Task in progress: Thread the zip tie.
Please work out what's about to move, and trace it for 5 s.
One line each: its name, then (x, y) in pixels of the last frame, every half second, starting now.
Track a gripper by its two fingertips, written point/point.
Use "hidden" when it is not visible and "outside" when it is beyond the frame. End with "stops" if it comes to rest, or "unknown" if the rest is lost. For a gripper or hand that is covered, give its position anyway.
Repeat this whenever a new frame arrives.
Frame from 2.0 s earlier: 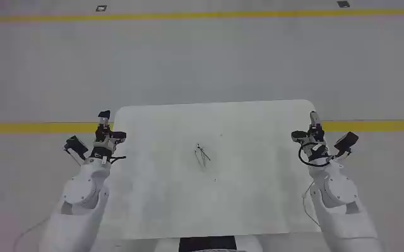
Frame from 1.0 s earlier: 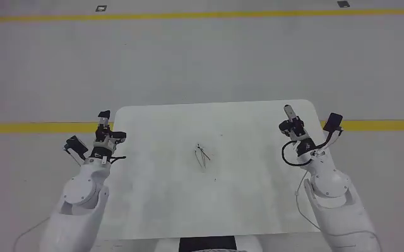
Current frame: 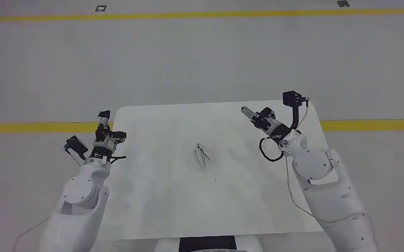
robot's right gripper: (241, 109)/(262, 113) (218, 116)/(250, 108) (218, 116)/(250, 108) (220, 133)/(251, 110) (220, 140)/(247, 114) (219, 151)/(239, 123) (215, 153)/(234, 122) (200, 158)/(222, 132) (195, 161)/(219, 136) (179, 167)/(208, 148) (179, 167)/(208, 148)

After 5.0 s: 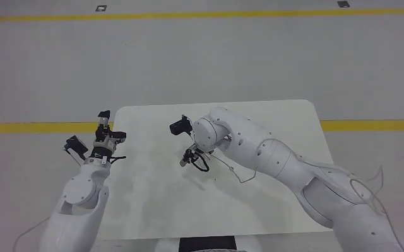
robot's right gripper: (179, 167)/(208, 148) (178, 166)/(207, 148) (176, 166)/(205, 151) (177, 166)/(206, 150) (180, 162)/(207, 148) (191, 159)/(201, 154) (194, 161)/(199, 159) stops

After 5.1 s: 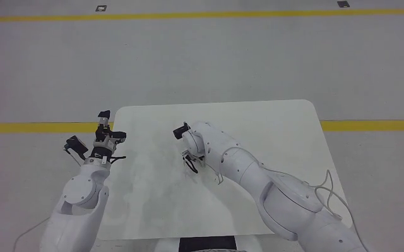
black zip tie: (198, 159) (198, 159) (197, 158) (197, 154) (195, 151) (183, 145) (172, 140) (163, 134) (152, 115) (152, 110) (151, 111)
robot's left gripper: (120, 133)/(106, 111) (120, 133)/(106, 111) (120, 133)/(106, 111) (120, 133)/(106, 111) (120, 133)/(106, 111) (120, 133)/(106, 111) (120, 133)/(106, 111) (120, 133)/(106, 111) (120, 133)/(106, 111) (125, 133)/(111, 112) (135, 142)/(117, 121)
robot's right gripper: (193, 159)/(198, 157) (194, 160)/(199, 157) (197, 159)/(198, 159) (196, 154)/(197, 153) (195, 152)/(196, 151) (184, 146)/(184, 145) (170, 139)/(170, 139) (162, 131)/(162, 132) (152, 112)/(152, 112) (152, 108)/(152, 108) (150, 106)/(150, 106)

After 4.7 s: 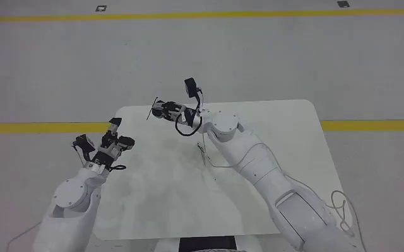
black zip tie: (151, 108) (150, 112) (149, 116) (148, 120) (147, 122) (146, 124) (145, 126) (144, 126) (142, 126) (141, 128) (138, 131)
robot's left gripper: (130, 139)/(117, 118) (135, 142)/(118, 121) (140, 138)/(119, 120) (142, 137)/(121, 121) (141, 135)/(122, 120) (141, 136)/(125, 122) (142, 133)/(134, 125) (140, 131)/(137, 127) (139, 130)/(138, 130) (137, 130)/(137, 130) (132, 137)/(131, 137)
robot's right gripper: (152, 105)/(152, 106) (150, 106)/(150, 106) (151, 111)/(151, 112) (148, 118)/(148, 118) (148, 120)/(148, 121) (147, 122)/(147, 123) (145, 123)/(145, 123) (144, 124)/(144, 124) (143, 124)/(143, 125) (142, 122)/(147, 126) (149, 118)/(161, 137)

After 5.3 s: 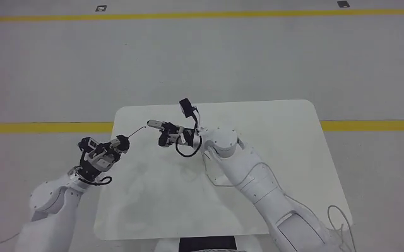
black zip tie: (133, 134) (132, 137) (131, 140) stops
robot's left gripper: (127, 137)/(127, 137) (124, 146)/(124, 146) stops
robot's right gripper: (148, 121)/(160, 140) (151, 123)/(154, 153) (147, 116)/(149, 151) (147, 116)/(149, 151) (147, 116)/(149, 151) (146, 116)/(147, 152) (146, 115)/(144, 150) (140, 132)/(140, 142) (140, 134)/(140, 141) (141, 132)/(141, 139) (143, 131)/(143, 138)

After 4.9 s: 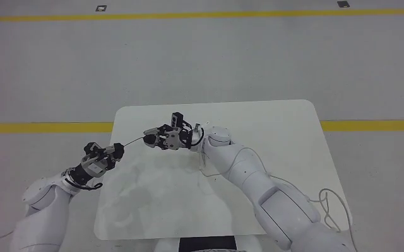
robot's left gripper: (124, 146)/(124, 146) (124, 146)/(124, 146) (124, 146)/(124, 146) (124, 146)/(124, 146) (126, 148)/(122, 144) (135, 157)/(108, 131) (136, 155)/(109, 129) (135, 147)/(123, 135) (133, 143)/(131, 141) (135, 144)/(132, 140) (138, 147)/(131, 138)
robot's right gripper: (143, 131)/(143, 137) (144, 134)/(144, 137) (143, 134)/(142, 139) (142, 136)/(142, 137) (143, 134)/(143, 135) (141, 133)/(141, 133) (139, 135)/(139, 135) (140, 139)/(140, 139) (138, 142)/(138, 142) (138, 141)/(138, 141) (139, 139)/(139, 139)

